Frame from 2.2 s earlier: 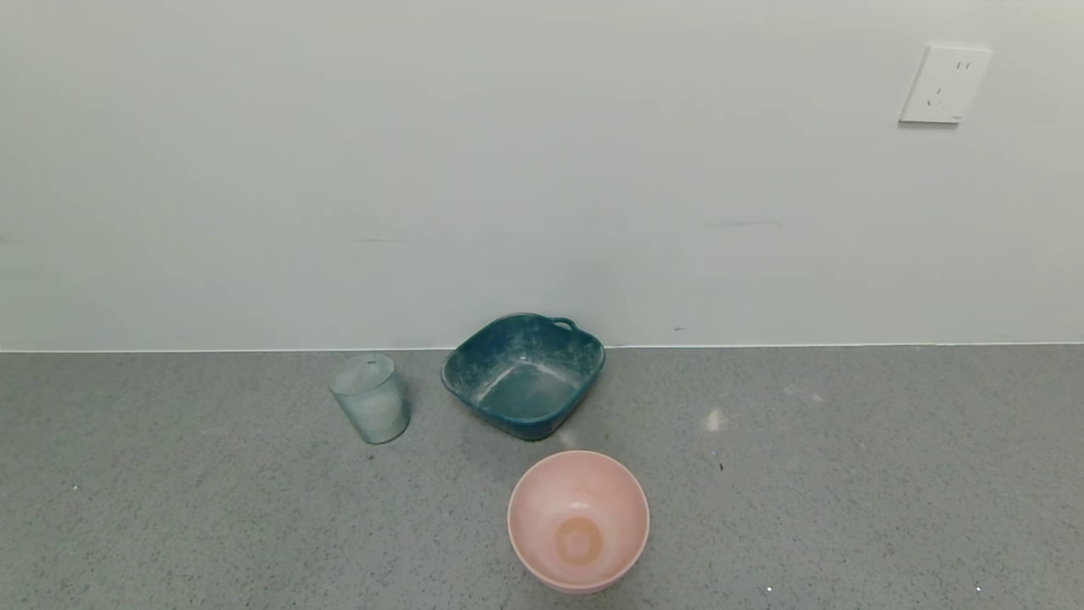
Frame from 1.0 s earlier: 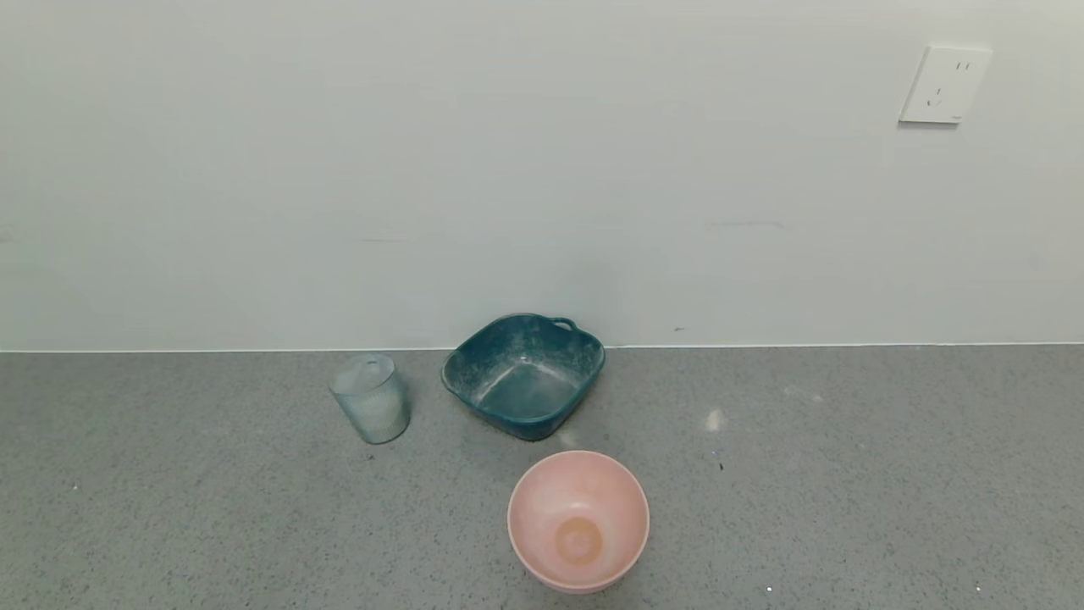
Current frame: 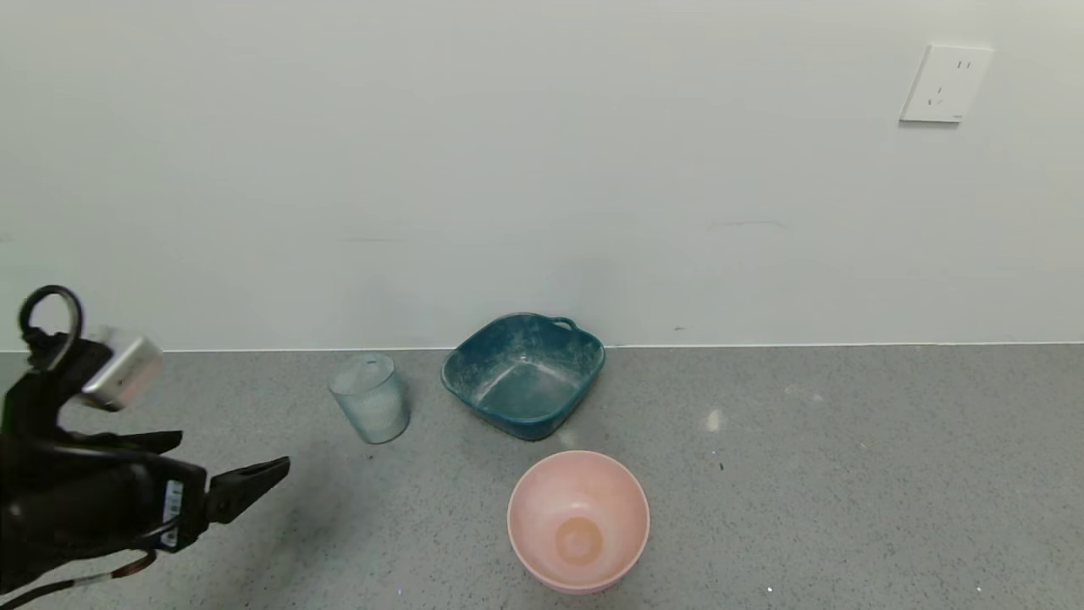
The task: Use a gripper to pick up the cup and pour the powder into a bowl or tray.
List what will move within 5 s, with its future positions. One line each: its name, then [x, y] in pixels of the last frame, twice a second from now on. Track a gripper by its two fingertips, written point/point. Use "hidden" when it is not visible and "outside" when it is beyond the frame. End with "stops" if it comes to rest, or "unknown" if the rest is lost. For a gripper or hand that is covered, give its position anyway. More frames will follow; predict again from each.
robot's left gripper: [179, 434]/[284, 456] [265, 442]/[348, 455] [305, 437]/[379, 444] [316, 415]/[388, 419] [325, 415]/[395, 418] [333, 412]/[401, 413] [338, 405]/[404, 405] [340, 400]/[406, 400] [343, 396]/[408, 396] [349, 394]/[403, 394] [352, 394]/[401, 394]

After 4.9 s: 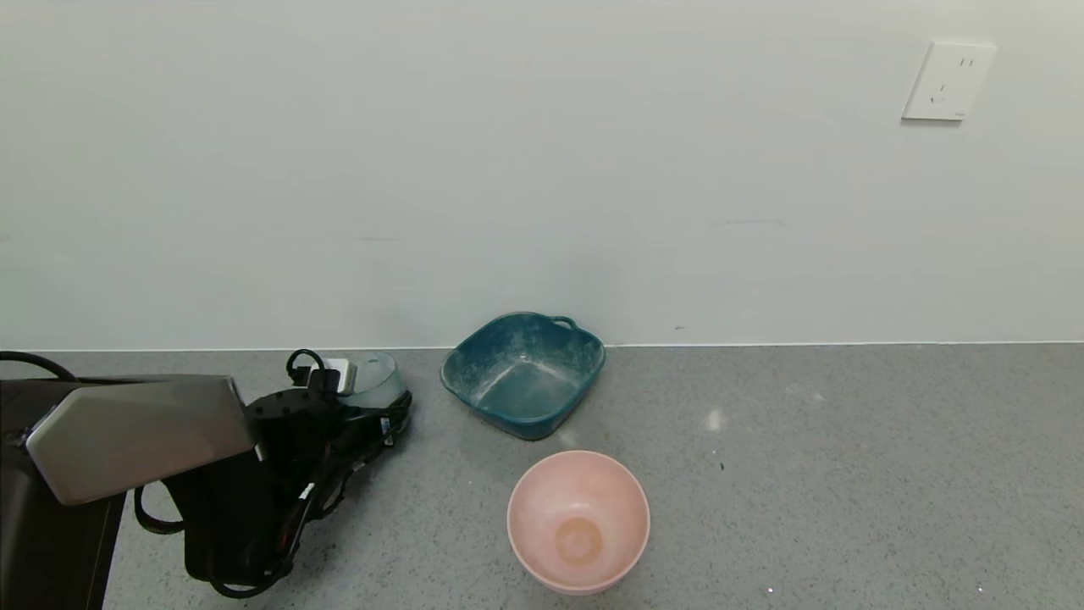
translucent blue-grey cup: [373, 398] [371, 397] [365, 377] [373, 340] [398, 314] [418, 321] [437, 329] [451, 332] [451, 327] [443, 325] [435, 320]
robot's left gripper: [352, 394]/[401, 394] [351, 393]/[401, 393] [339, 377]/[391, 377] [345, 330]/[405, 337] [362, 303]/[424, 323] [395, 297]/[451, 328] [423, 299]/[466, 341] [426, 312]/[456, 360] [426, 298]/[445, 349] [430, 292]/[439, 345] [427, 288]/[428, 342]

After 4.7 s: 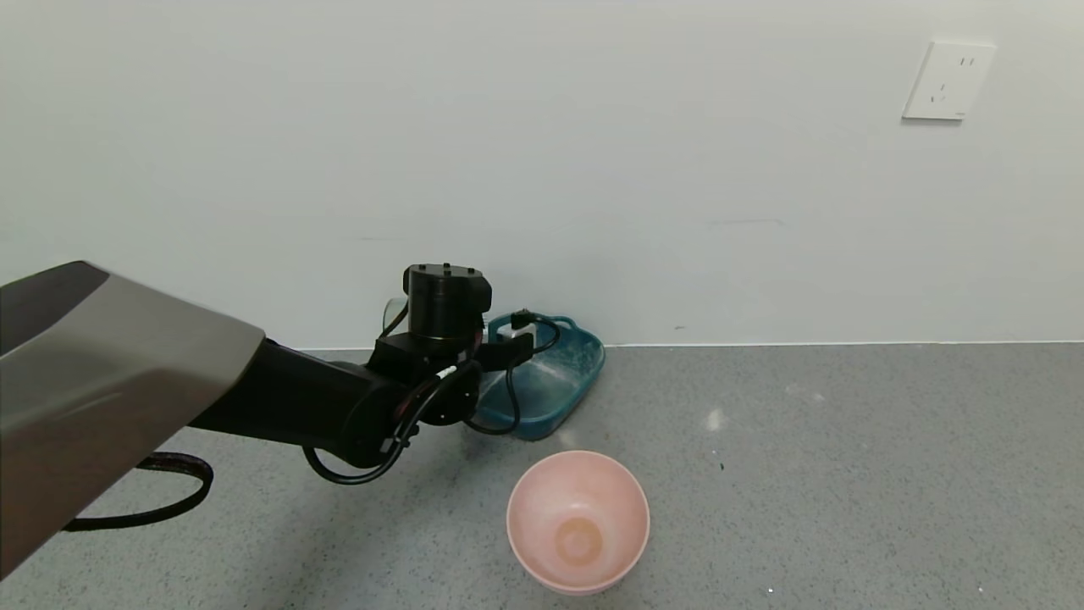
translucent blue-grey cup: [440, 325] [432, 317] [440, 319] [447, 322] [451, 324] [454, 327] [452, 327] [450, 325] [451, 328] [444, 323] [417, 311]
robot's left gripper: [430, 292]/[435, 345] [427, 282]/[426, 335] [438, 279]/[430, 330] [445, 288]/[433, 338] [452, 284]/[439, 334] [452, 287]/[438, 337] [452, 288]/[438, 338] [448, 285]/[440, 335] [446, 301]/[453, 351] [430, 298]/[455, 345] [390, 285]/[431, 326]

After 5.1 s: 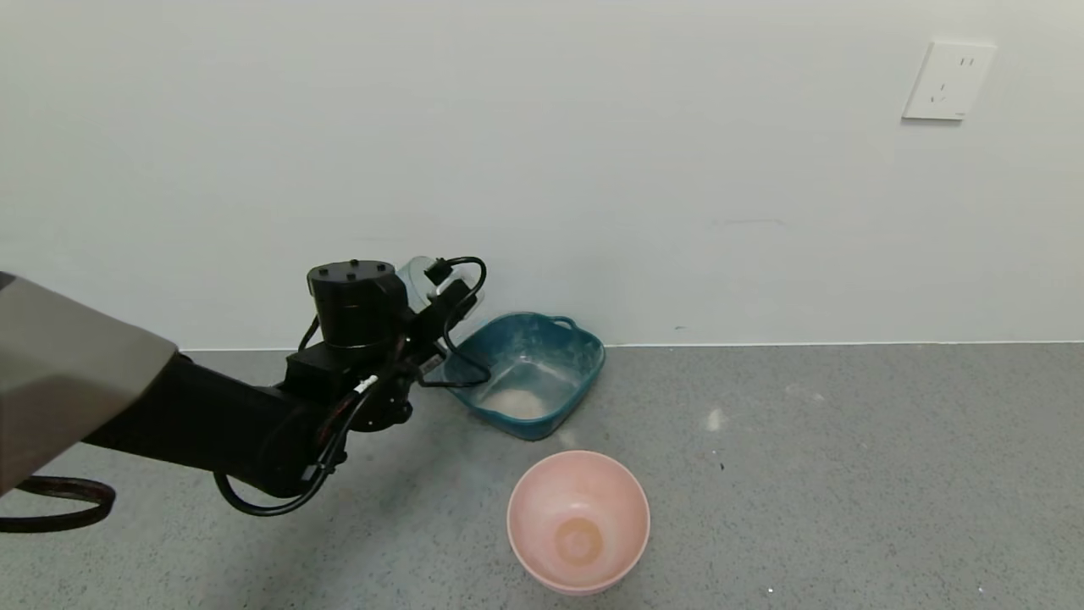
translucent blue-grey cup: [406, 307] [375, 311] [339, 337] [330, 348] [338, 363] [355, 380] [365, 392] [368, 399] [370, 399] stops
robot's left gripper: [379, 283]/[422, 325] [337, 294]/[395, 325] [310, 328]/[370, 344] [300, 338]/[356, 345] [321, 363]/[372, 363] [338, 379]/[387, 380] [345, 391]/[394, 391] [351, 397]/[399, 398] stops

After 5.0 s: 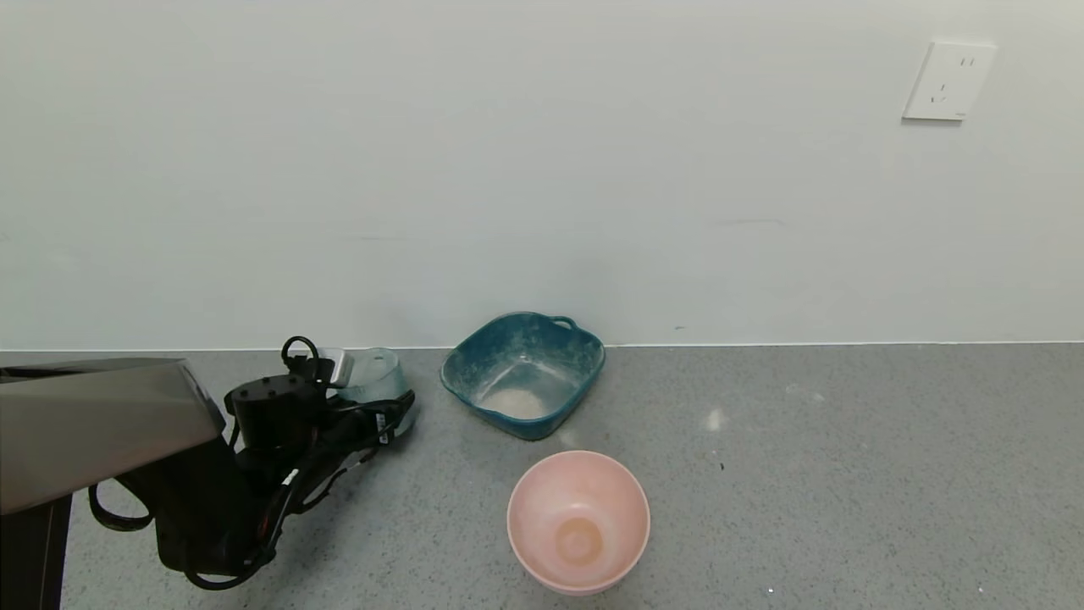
robot's left gripper: [356, 391]/[404, 393] [359, 400]/[407, 403] [356, 404]/[412, 408] [350, 401]/[412, 405] [318, 375]/[388, 379] [228, 321]/[321, 325] [28, 319]/[163, 320] outside outside outside outside

